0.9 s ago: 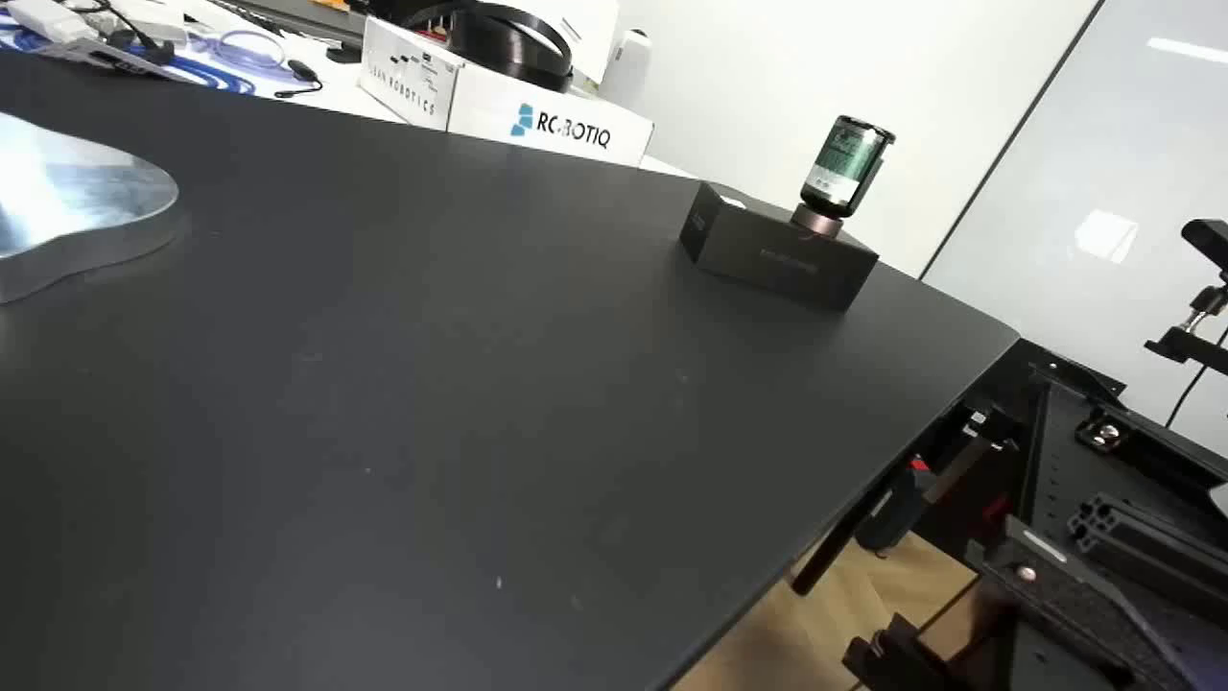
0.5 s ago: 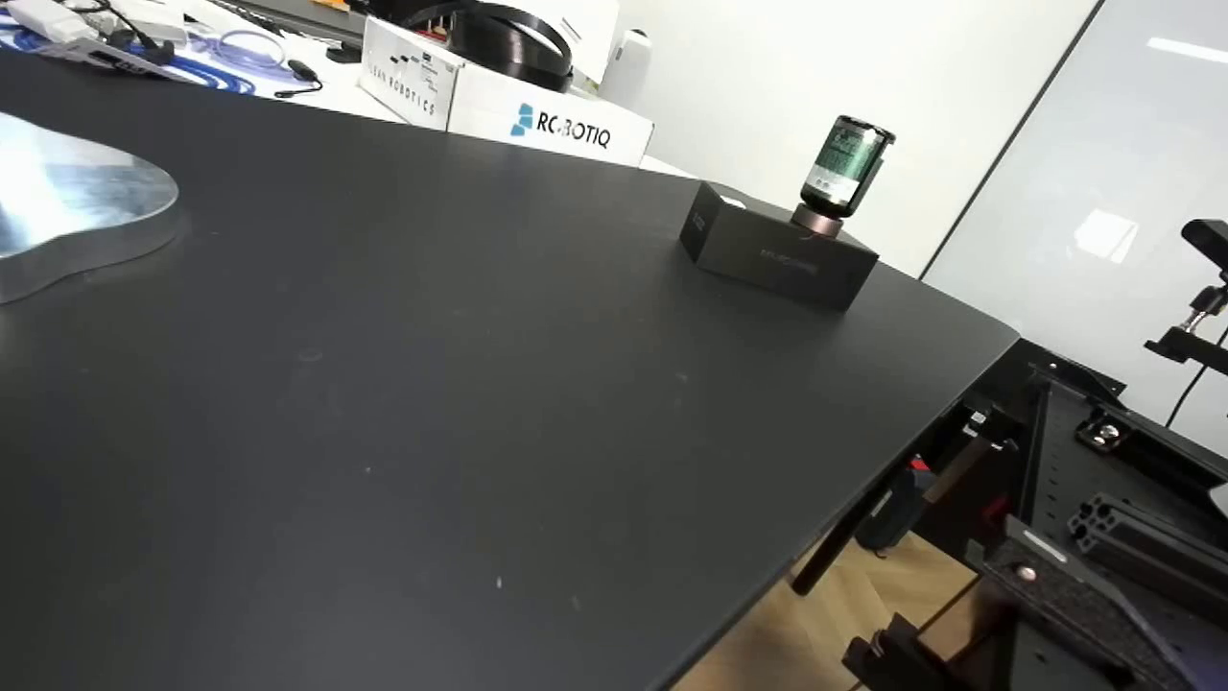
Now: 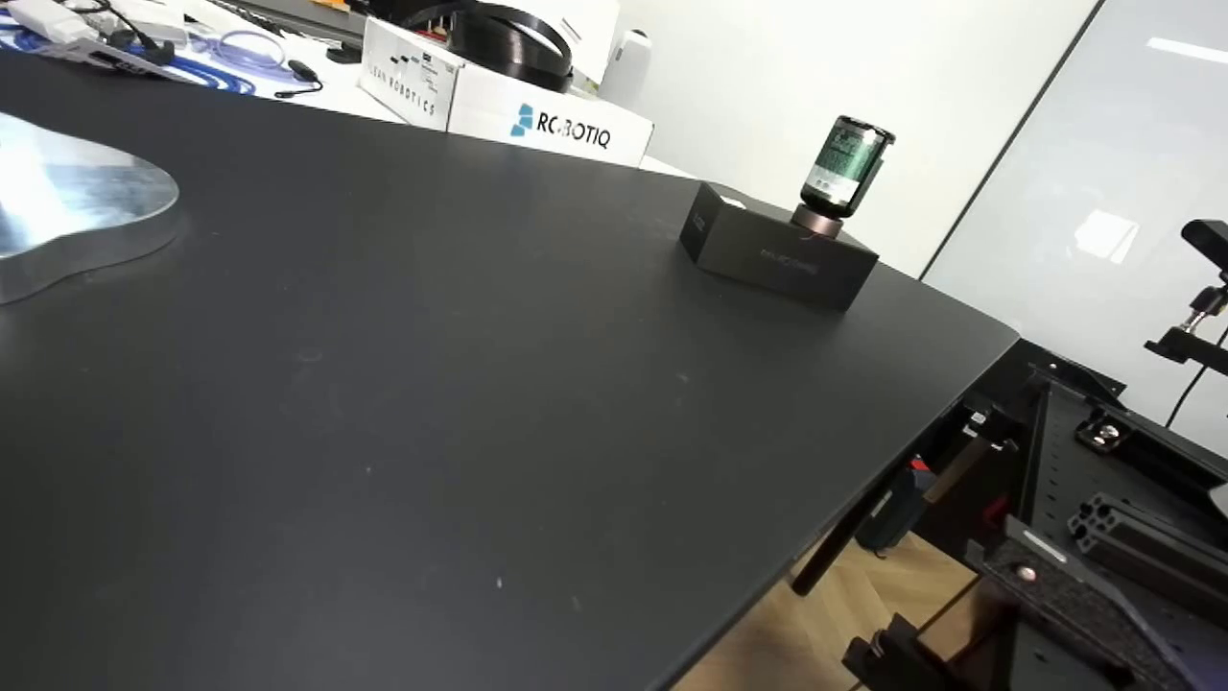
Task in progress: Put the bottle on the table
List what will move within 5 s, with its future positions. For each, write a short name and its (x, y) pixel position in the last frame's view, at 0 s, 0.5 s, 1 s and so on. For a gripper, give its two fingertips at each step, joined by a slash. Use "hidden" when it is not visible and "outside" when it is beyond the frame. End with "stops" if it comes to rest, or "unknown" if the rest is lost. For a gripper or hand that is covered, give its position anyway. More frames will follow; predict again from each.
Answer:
gripper: outside (931, 15)/outside (911, 48)/(846, 1) (941, 77)/(863, 48) (910, 87)/(836, 54) (880, 103)/(810, 65) (884, 119)/(811, 83) (889, 124)/(817, 89) (890, 125)/(817, 91) (894, 129)/(822, 98) (902, 145)/(829, 119)

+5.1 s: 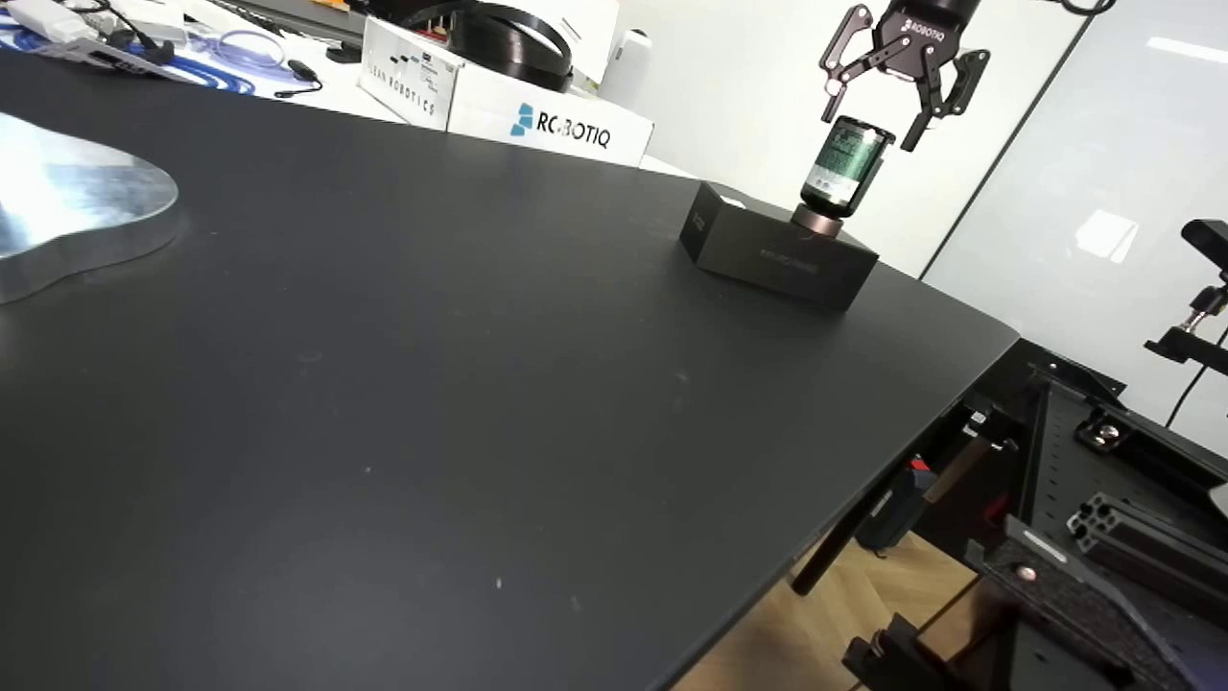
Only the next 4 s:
green bottle with copper cap: (842, 175) (842, 174) (837, 171) (823, 171) (819, 196) (816, 227) (819, 259) (818, 271) (819, 273)
gripper: (901, 149)/(828, 122) (882, 174)/(816, 152) (863, 173)/(811, 155) (850, 170)/(797, 151) (844, 193)/(791, 177) (835, 220)/(786, 205) (836, 251)/(790, 241) (835, 262)/(789, 254) (852, 240)/(788, 223)

